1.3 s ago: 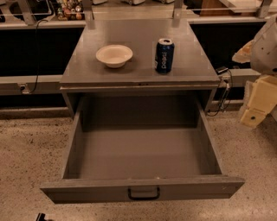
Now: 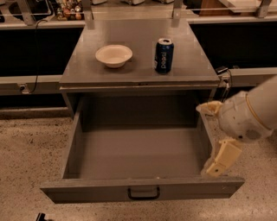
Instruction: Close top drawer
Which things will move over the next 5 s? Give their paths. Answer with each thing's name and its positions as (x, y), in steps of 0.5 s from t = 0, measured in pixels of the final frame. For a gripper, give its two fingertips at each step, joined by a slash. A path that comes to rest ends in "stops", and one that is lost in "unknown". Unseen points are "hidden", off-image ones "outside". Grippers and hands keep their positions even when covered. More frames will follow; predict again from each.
grey drawer with black handle: (142, 151) (142, 151) (142, 151) (142, 151) (142, 151) (142, 151) (142, 151) (142, 151) (142, 150) (142, 146) (142, 141)
white robot gripper with yellow fingers: (197, 108)/(204, 175) (198, 112)/(201, 178) (192, 135)/(190, 190) (187, 162)/(186, 183) (184, 175)/(185, 179) (182, 184)/(182, 188) (179, 188)/(179, 193) (176, 191)/(177, 195) (173, 194)/(173, 198) (172, 190)/(172, 194) (172, 187)/(172, 191)

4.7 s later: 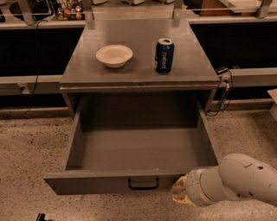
grey drawer with black handle: (142, 145) (142, 140) (141, 137) (141, 133) (140, 125) (140, 118) (140, 116) (140, 115) (139, 112) (139, 110) (139, 108)
white robot gripper with yellow fingers: (171, 189)/(172, 193) (172, 182)/(172, 186) (172, 175)/(173, 178) (172, 168)/(172, 171) (171, 157)/(171, 160) (170, 146)/(170, 150) (169, 142)/(169, 146) (169, 137)/(170, 140) (172, 132)/(172, 135) (171, 127)/(171, 130) (171, 122)/(171, 126)

